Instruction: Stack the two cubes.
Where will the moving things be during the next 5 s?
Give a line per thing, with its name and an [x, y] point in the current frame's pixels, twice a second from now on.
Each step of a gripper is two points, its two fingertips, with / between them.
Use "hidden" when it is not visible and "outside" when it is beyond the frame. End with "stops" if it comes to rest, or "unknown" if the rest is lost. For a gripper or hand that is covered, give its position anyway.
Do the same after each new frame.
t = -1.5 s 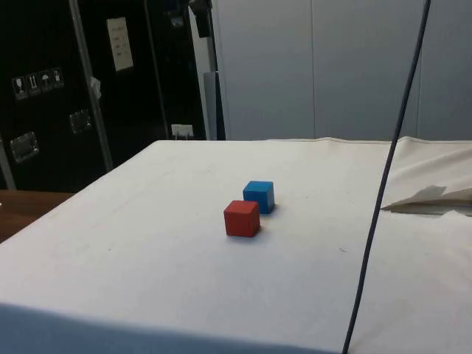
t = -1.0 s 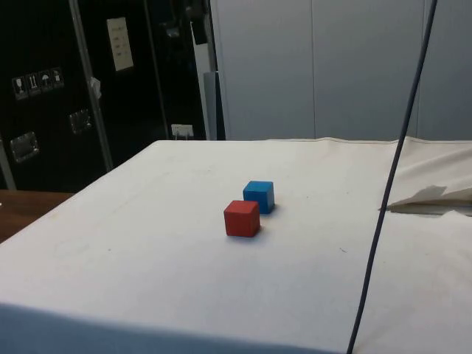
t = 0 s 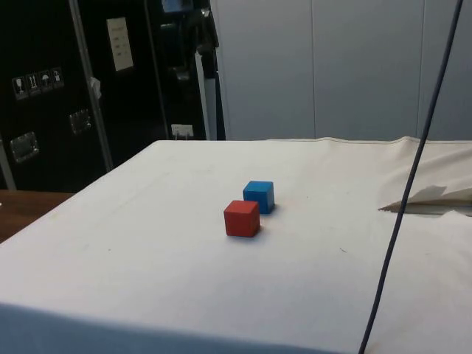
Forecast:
robot gripper: [187, 96]/[210, 77] [194, 126]/[216, 105] [201, 155]/[221, 134] [212, 180]/[230, 157] [224, 201]/[241, 176] [232, 214]/[248, 189] [234, 217]/[250, 192] [234, 219]/[250, 194] [233, 220]/[249, 195] [229, 221]/[247, 197] [228, 223]/[247, 199]

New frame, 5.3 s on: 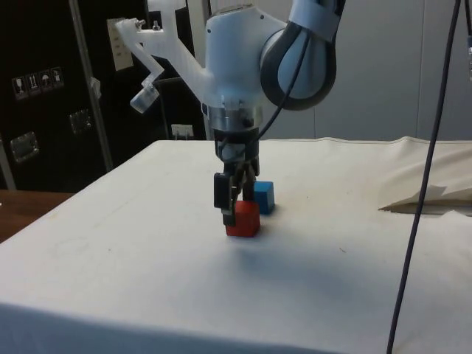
red cube: [242, 218] [242, 218] [242, 218] [241, 219] [239, 212] [235, 195] [232, 176] [239, 162] [249, 157] [256, 162] [259, 169]
robot gripper: [229, 224]/[249, 200] [230, 227]/[249, 204] [231, 227]/[247, 206] [233, 227]/[245, 209] [231, 220]/[242, 204] [227, 204]/[239, 188] [225, 184]/[236, 169] [233, 170]/[244, 155] [242, 164]/[253, 150] [249, 168]/[260, 154] [253, 176]/[264, 161]

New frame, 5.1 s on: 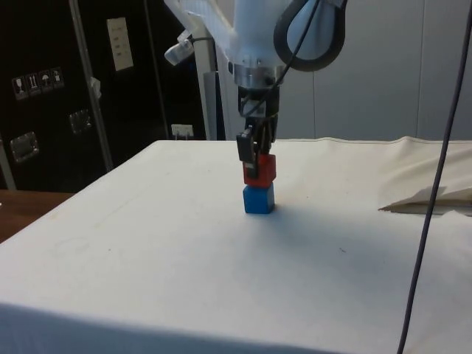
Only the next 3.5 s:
robot gripper: [253, 177]/[264, 162] [251, 178]/[263, 164] [252, 180]/[263, 165] [250, 181]/[262, 166] [246, 181]/[264, 163] [242, 173]/[262, 155] [237, 154]/[259, 138] [234, 141]/[257, 126]

